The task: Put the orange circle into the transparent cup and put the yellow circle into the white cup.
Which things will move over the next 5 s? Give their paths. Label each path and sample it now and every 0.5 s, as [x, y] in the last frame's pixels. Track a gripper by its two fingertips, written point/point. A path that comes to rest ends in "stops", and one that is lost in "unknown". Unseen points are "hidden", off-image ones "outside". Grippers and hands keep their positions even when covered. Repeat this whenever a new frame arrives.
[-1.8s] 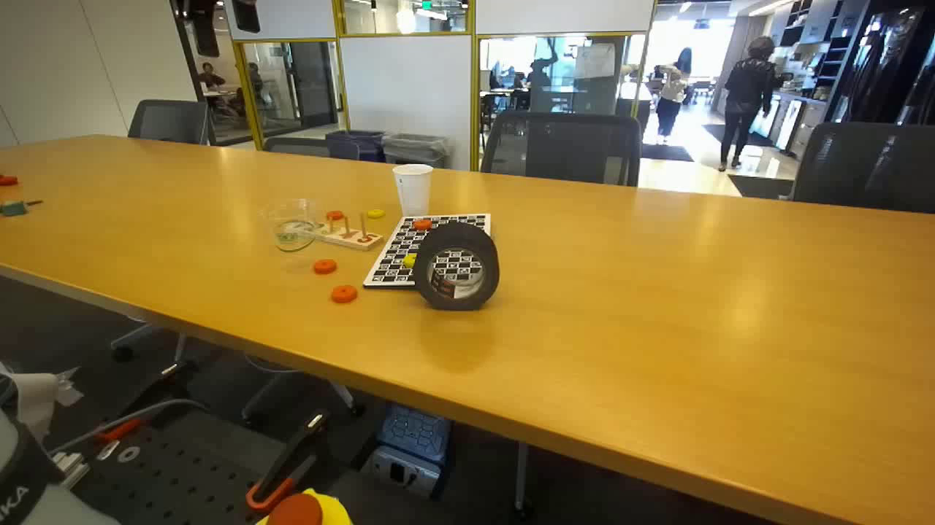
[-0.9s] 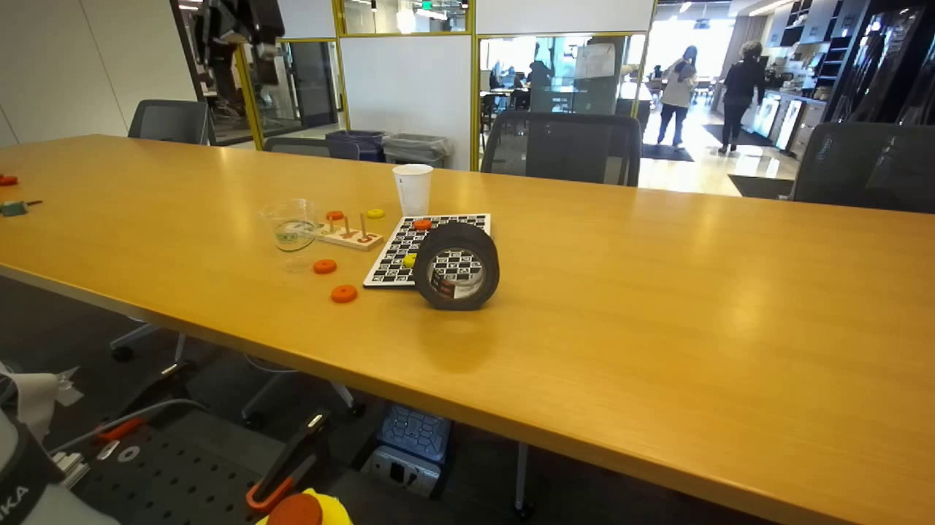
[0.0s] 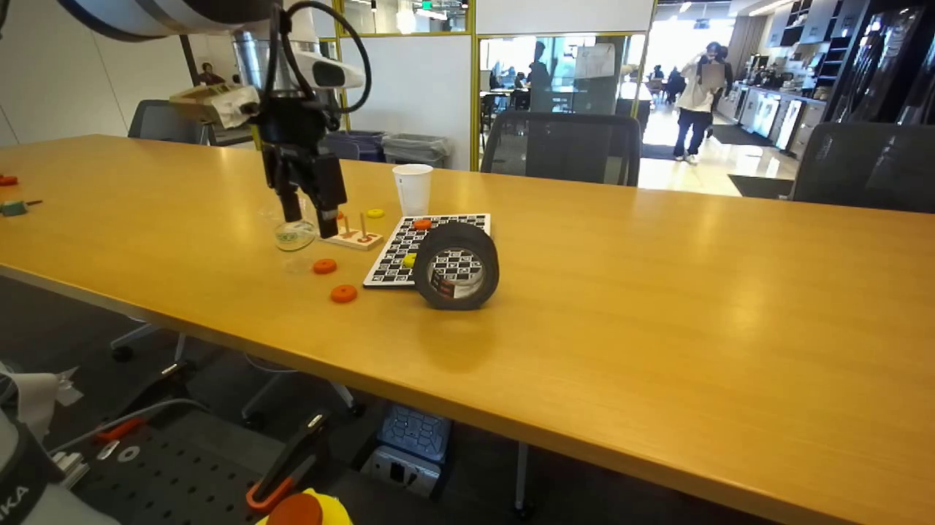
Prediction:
orange ring disc: [343, 293] [343, 293] [343, 293] [343, 293] [343, 293] [343, 291] [340, 265] [325, 214] [301, 191] [275, 191] [270, 201]
gripper: [329, 235]/[295, 222] [346, 272]/[311, 253] [351, 298]/[316, 276] [359, 302]/[325, 280] [359, 304]/[327, 284] [350, 300]/[335, 289] [352, 277]/[339, 270] [336, 207]/[321, 203] [314, 192]/[296, 187] [286, 192]/[266, 188] [283, 206]/[262, 202]

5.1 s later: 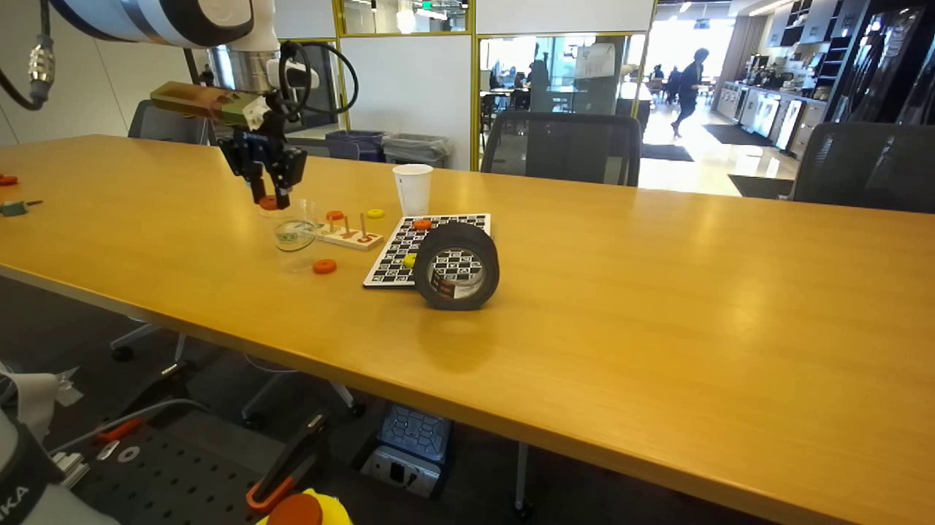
orange ring disc: [270, 203] [302, 257] stops
gripper: [284, 207]/[263, 202] [306, 200]/[272, 193] [321, 192]/[283, 182] [309, 199]/[290, 181] [319, 199]/[318, 176] [323, 213]/[343, 191] [312, 242]/[348, 224] [308, 257]/[344, 240] [309, 264]/[345, 247] stops

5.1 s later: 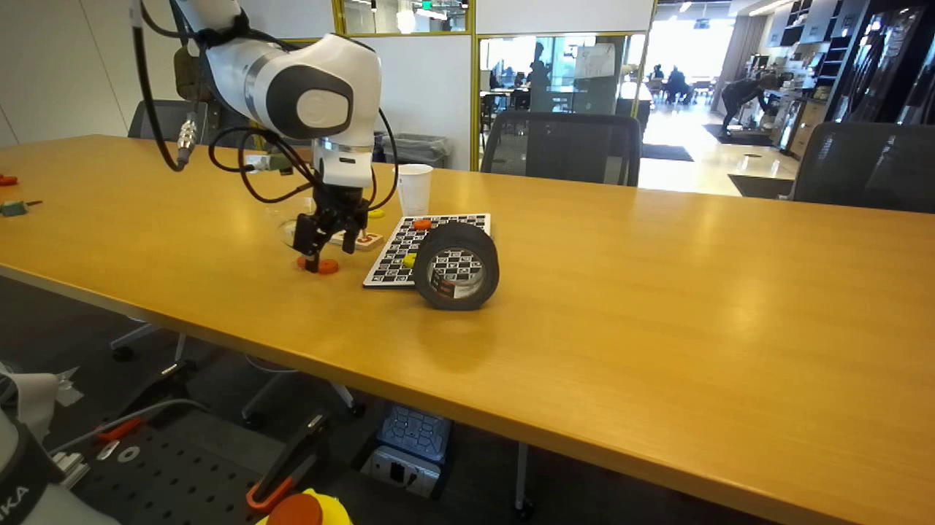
orange ring disc: [326, 265] [326, 265] [330, 264] [334, 263] [366, 251] [373, 215] [342, 188] [300, 187] [277, 194] [280, 196] [291, 213]
gripper: [313, 271]/[346, 254] [315, 274]/[347, 256] [320, 274]/[345, 259] [327, 271]/[342, 262] [361, 261]/[375, 252] [375, 222]/[386, 213] [345, 193]/[351, 183] [301, 193]/[300, 182] [282, 200]/[276, 190] [291, 201]/[284, 190] [298, 205]/[290, 192]

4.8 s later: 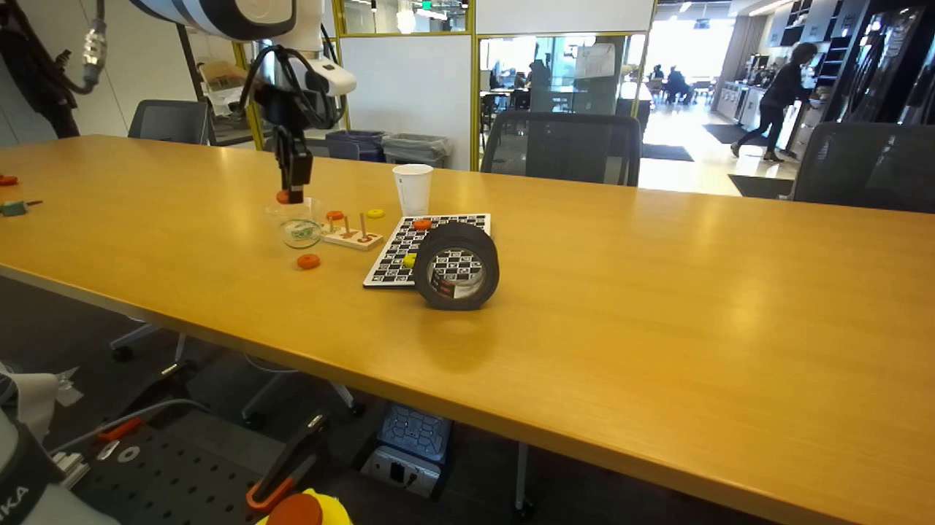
orange ring disc: [288, 197] [296, 236] [301, 260] stops
gripper: [296, 202]/[290, 192] [305, 205]/[290, 187] [352, 173]/[324, 162] [396, 181]/[366, 172] [426, 210]/[396, 202] [437, 221]/[407, 213] [437, 226]/[407, 217] [437, 227]/[407, 219] [437, 229]/[407, 219] [433, 231]/[417, 226] [432, 228]/[419, 223]

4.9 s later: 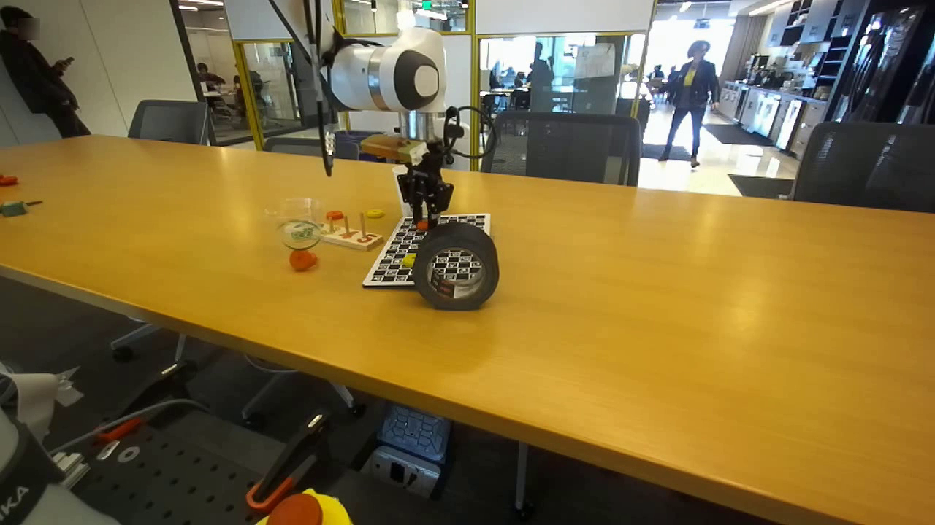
orange ring disc: [425, 225] [377, 208] [329, 191] [292, 183] [279, 193] [291, 218] [302, 244] [307, 254] stops
gripper: [432, 229]/[419, 225] [404, 199]/[391, 196] [340, 183]/[325, 180] [298, 187]/[281, 184] [292, 197]/[273, 193] [301, 200]/[271, 194] [324, 193]/[285, 184] [366, 206]/[340, 193] [394, 246]/[380, 230] [402, 269]/[393, 249] [412, 269]/[404, 248]

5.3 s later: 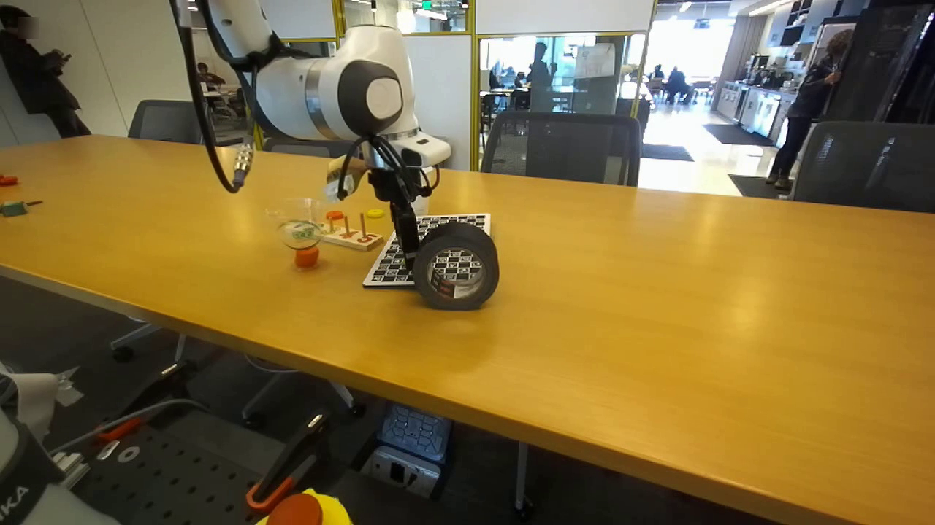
yellow ring disc: hidden [411, 257] [415, 242] [417, 184] [412, 159] [413, 160] hidden hidden hidden hidden hidden
gripper: [412, 268]/[404, 247] [409, 266]/[406, 255] [415, 249]/[411, 239] [420, 190]/[413, 182] [416, 164]/[407, 158] [419, 166]/[409, 161] [423, 167]/[404, 159] [410, 156]/[386, 147] [366, 174]/[343, 166] [358, 198]/[339, 187] [369, 210]/[356, 198]

